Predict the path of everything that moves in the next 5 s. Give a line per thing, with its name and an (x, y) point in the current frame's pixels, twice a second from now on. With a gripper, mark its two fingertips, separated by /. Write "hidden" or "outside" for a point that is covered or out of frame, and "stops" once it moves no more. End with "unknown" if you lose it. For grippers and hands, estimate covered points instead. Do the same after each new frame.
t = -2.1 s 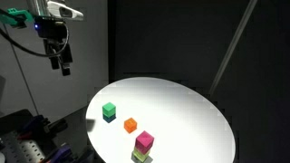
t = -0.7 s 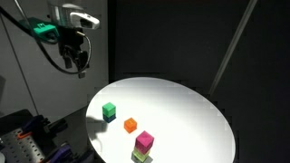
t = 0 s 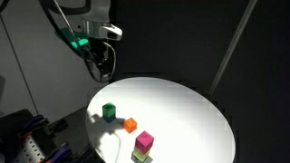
gripper: (102, 81)/(91, 71) (114, 86)/(104, 77) (125, 97)/(115, 86) (134, 108)/(125, 96) (145, 112)/(135, 100) (148, 121)/(136, 107) (149, 131)/(137, 115) (150, 139)/(137, 121) (149, 139)/(137, 122) (150, 139)/(138, 122) (153, 142)/(140, 126)

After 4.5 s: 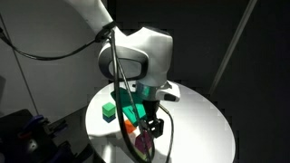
magenta cube: (144, 142) (144, 142) (144, 142) (144, 142) (145, 143) (146, 142) (149, 137) (145, 128) (137, 121) (130, 119) (127, 118)
gripper: (150, 139)/(138, 122) (153, 142)/(140, 125) (153, 143)/(140, 127) (154, 146)/(140, 130) (152, 150)/(142, 137) (151, 147)/(144, 138) (154, 141)/(146, 133) (151, 131)/(143, 124) (141, 124)/(134, 118) (133, 122)/(126, 116) (131, 122)/(124, 116)

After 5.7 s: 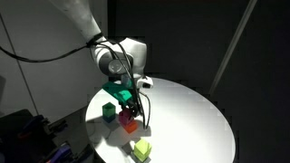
magenta cube: (126, 117) (130, 115) (132, 115) (133, 115) (133, 116) (135, 116) (138, 116) (141, 115) stops
gripper: (131, 120)/(124, 114) (135, 118)/(129, 112) (137, 117)/(131, 112) (137, 118)/(131, 112) (137, 118)/(131, 113) (139, 118)/(133, 113) (142, 118)/(136, 113) (144, 117)/(139, 112) stops

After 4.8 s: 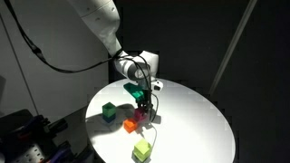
magenta cube: (140, 115) (140, 115) (140, 116) (140, 116) (139, 116) (139, 116) (139, 116) (139, 116) (138, 117) (138, 118) (140, 121)

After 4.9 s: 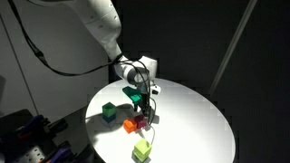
gripper: (144, 120)/(136, 112) (143, 120)/(135, 112) (144, 119)/(136, 110) (145, 117)/(137, 108) (145, 115)/(136, 105) (147, 120)/(137, 109) (151, 132)/(138, 120) (150, 143)/(138, 128) (149, 147)/(137, 131) stops

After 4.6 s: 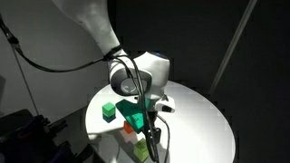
lime green cube: (142, 150) (142, 150) (142, 150) (142, 150) (142, 150) (142, 150) (143, 150) (142, 147) (141, 142) (140, 136) (133, 132)
gripper: (149, 147)/(137, 131) (150, 148)/(138, 133) (150, 151)/(138, 135) (150, 153)/(137, 138) (149, 155)/(136, 139) (151, 154)/(138, 139) (148, 153)/(140, 144) (148, 152)/(141, 143) (149, 149)/(142, 140) (147, 140)/(139, 132) (139, 131)/(131, 124)

